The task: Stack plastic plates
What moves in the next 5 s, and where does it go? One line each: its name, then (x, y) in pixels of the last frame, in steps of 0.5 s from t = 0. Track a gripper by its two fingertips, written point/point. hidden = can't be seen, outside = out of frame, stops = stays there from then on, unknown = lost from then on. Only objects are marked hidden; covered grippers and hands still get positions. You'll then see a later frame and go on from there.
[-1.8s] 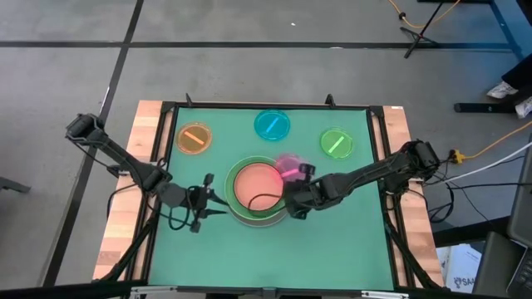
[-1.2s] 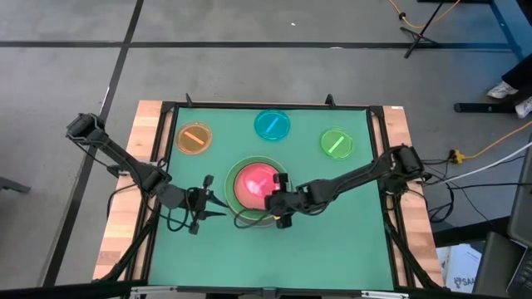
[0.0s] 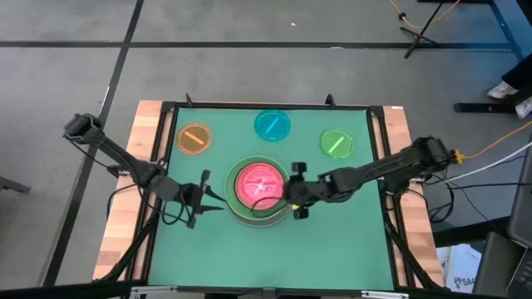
translucent green plate: (337, 144) (337, 144) (337, 144) (330, 143) (323, 142) (306, 150) (283, 166) (264, 178) (262, 181) stops
robot's left gripper: (226, 202)/(224, 208) (227, 181)/(227, 187) stops
robot's right gripper: (283, 192)/(283, 185) (311, 162)/(314, 156) (318, 155)/(322, 150) (322, 151)/(326, 148) (323, 150)/(323, 150) (295, 159)/(295, 159) (272, 188)/(272, 188) (269, 196)/(269, 196) (268, 199)/(268, 193) (278, 163)/(279, 156) (288, 143)/(288, 136)

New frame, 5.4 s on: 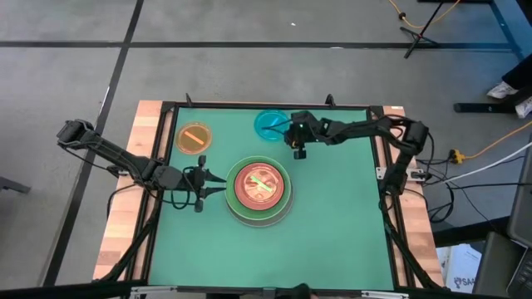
translucent blue plate: (272, 125) (271, 125) (271, 125) (272, 124) (275, 126) (269, 148) (264, 170) (260, 183) stops
robot's left gripper: (226, 182)/(226, 188) (228, 176)/(228, 182) (228, 173)/(228, 178) (228, 173)/(228, 178) (228, 172)/(228, 178) (228, 170)/(228, 176) (227, 169)/(228, 177) (227, 169)/(228, 177) (227, 167)/(228, 175) (221, 141)/(226, 151) (209, 135)/(216, 142)
robot's right gripper: (285, 140)/(285, 133) (281, 140)/(280, 133) (281, 140)/(280, 134) (282, 136)/(281, 135) (279, 136)/(279, 136) (269, 159)/(269, 159) (270, 203)/(270, 203) (270, 198)/(269, 195) (278, 193)/(276, 184) (292, 165)/(293, 156) (293, 156)/(294, 147)

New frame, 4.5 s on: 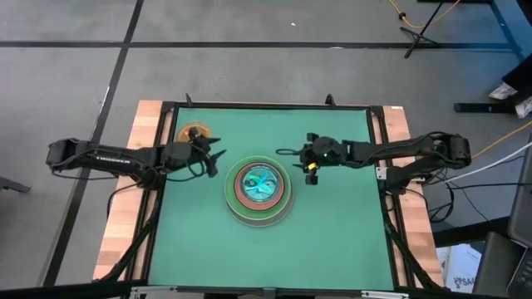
translucent orange plate: (194, 138) (194, 138) (194, 138) (194, 137) (201, 136) (225, 144) (250, 170) (257, 181) stops
robot's left gripper: (221, 141)/(226, 151) (209, 135)/(216, 142) (205, 142)/(211, 149) (204, 143)/(209, 148) (210, 147)/(210, 147) (227, 157)/(227, 157) (245, 183)/(245, 183) (248, 198)/(248, 198) (251, 196)/(250, 198) (247, 190)/(244, 197) (245, 165)/(244, 172)
robot's right gripper: (292, 165)/(293, 156) (293, 156)/(294, 147) (293, 156)/(294, 148) (293, 156)/(294, 148) (292, 156)/(294, 147) (291, 162)/(292, 153) (289, 178)/(289, 169) (287, 186)/(287, 176) (287, 186)/(287, 177) (287, 182)/(287, 173) (289, 166)/(290, 158)

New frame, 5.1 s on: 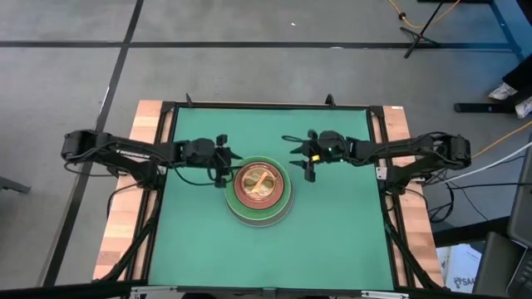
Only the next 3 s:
robot's left gripper: (243, 161)/(243, 168) (232, 160)/(233, 167) (221, 164)/(221, 165) (216, 163)/(216, 164) (214, 163)/(214, 163) stops
robot's right gripper: (289, 163)/(290, 154) (298, 163)/(299, 155) (315, 154)/(315, 154) (329, 150)/(329, 150) (333, 156)/(333, 156) stops

